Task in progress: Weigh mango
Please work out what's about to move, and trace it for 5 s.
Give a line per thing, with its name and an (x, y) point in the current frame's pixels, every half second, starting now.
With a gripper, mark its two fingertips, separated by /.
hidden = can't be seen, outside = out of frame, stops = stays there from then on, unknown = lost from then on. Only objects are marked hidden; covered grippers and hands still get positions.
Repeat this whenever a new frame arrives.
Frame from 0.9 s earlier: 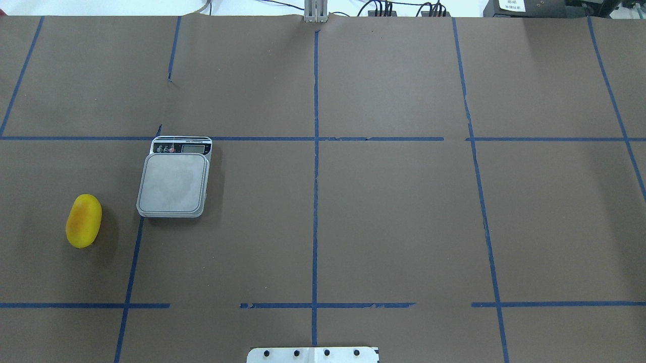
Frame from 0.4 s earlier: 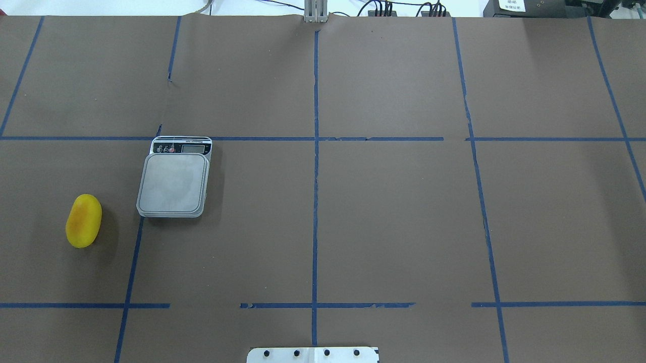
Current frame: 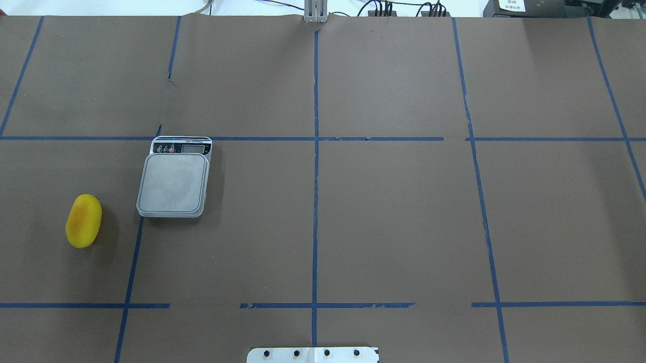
yellow mango: (84, 221) (84, 221) (84, 221) (84, 221) (89, 214) (93, 208) (125, 187) (162, 165) (166, 165) (169, 167) (171, 168)
robot's left gripper: outside outside/(19, 141) (37, 179)/(77, 181) (50, 207)/(88, 208) (63, 219)/(99, 221) (76, 213)/(103, 213) (126, 179)/(151, 175) (151, 168)/(175, 162) (154, 169)/(180, 164) (148, 165)/(183, 159) (91, 135)/(128, 134)

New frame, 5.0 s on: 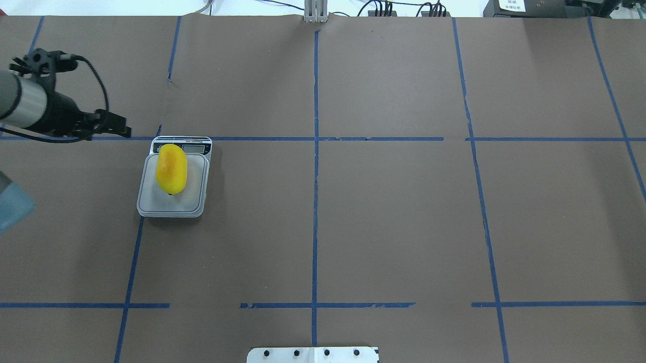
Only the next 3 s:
robot's left gripper: (86, 134)/(123, 133) outside outside outside outside stops

